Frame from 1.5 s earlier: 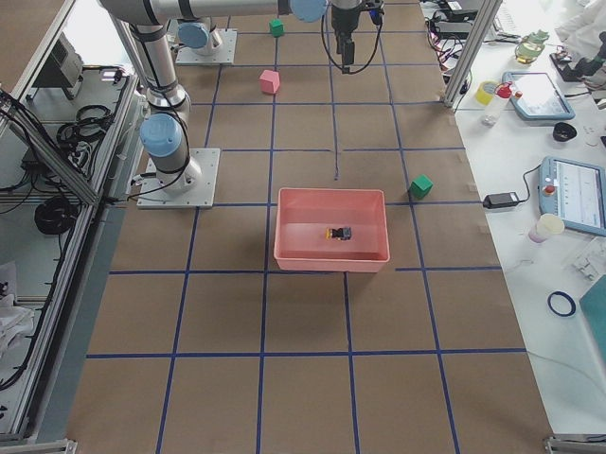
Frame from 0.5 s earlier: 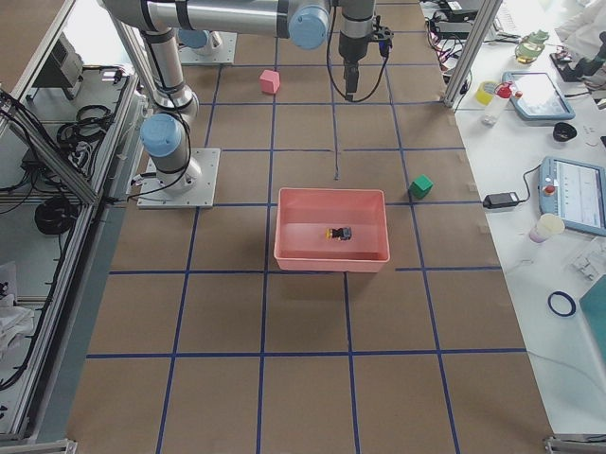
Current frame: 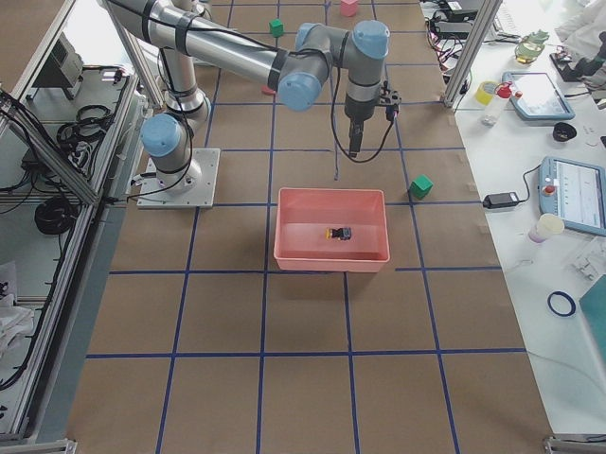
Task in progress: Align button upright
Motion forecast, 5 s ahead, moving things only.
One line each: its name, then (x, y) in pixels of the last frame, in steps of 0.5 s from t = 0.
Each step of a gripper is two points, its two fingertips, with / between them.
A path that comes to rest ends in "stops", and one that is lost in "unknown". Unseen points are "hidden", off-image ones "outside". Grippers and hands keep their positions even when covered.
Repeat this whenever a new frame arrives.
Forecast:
robot's right gripper: (354, 132)/(353, 153) (351, 164)/(349, 187) (352, 175)/(350, 199) (358, 189)/(356, 213) (357, 201)/(358, 225) (356, 212)/(358, 236) (355, 216)/(357, 240) (352, 217)/(353, 241) (346, 219)/(347, 243) (346, 220)/(346, 244) (345, 227)/(345, 240)

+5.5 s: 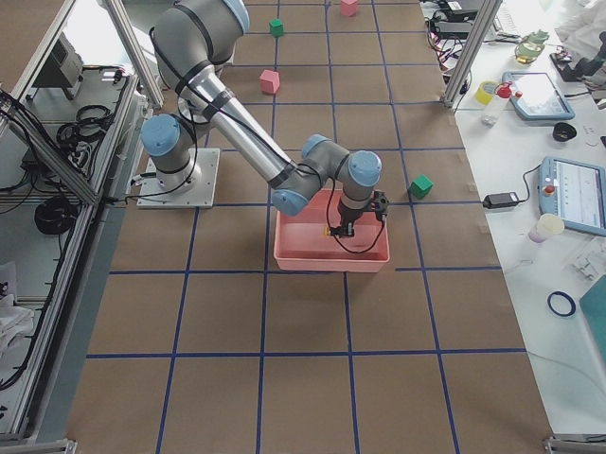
yellow-capped black push button: (338, 231) (351, 211) (350, 165) (348, 117) (346, 89) (344, 88) (341, 91) (339, 93) stops
robot's right gripper: (343, 226)/(344, 236) (357, 207)/(358, 217) (368, 147)/(371, 156) (356, 98)/(357, 106) (350, 82)/(350, 89) (346, 85)/(346, 92) (343, 89)/(344, 96) (342, 89)/(342, 96) (341, 89)/(341, 97) (342, 80)/(343, 96) (348, 73)/(349, 90)

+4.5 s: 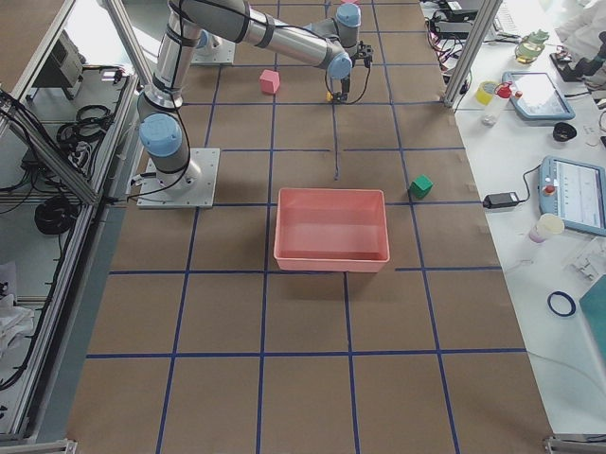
robot's left gripper: outside outside outside outside (327, 3)/(329, 15) (328, 38)/(332, 50) (327, 60)/(334, 73) (328, 76)/(332, 89) (329, 85)/(332, 98) (329, 91)/(332, 102) (332, 91)/(333, 98)
robot's right gripper: (342, 80)/(344, 96) (348, 73)/(349, 90) (339, 64)/(340, 82) (335, 64)/(337, 81) (334, 60)/(334, 76) (329, 59)/(330, 75) (324, 55)/(326, 72) (328, 44)/(331, 62) (330, 41)/(335, 59) stops

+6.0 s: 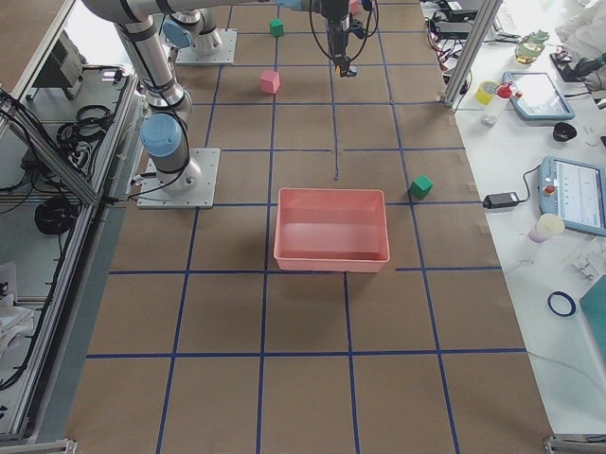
yellow-capped black push button: (347, 71) (345, 76) (343, 82) (342, 86) (341, 88) (341, 89) (342, 90) stops
robot's left gripper: (339, 72)/(344, 77) (335, 79)/(344, 81) (337, 83)/(347, 85) (336, 89)/(345, 91) (334, 91)/(343, 93) (335, 91)/(344, 93) (332, 87)/(348, 90) (334, 74)/(356, 76) (340, 44)/(362, 44) (336, 5)/(351, 9) outside

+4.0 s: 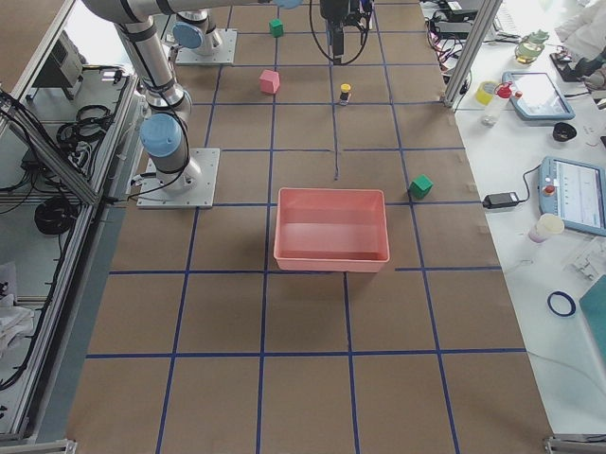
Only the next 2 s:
robot's left gripper: (340, 46)/(362, 46) (336, 7)/(352, 10) outside outside outside

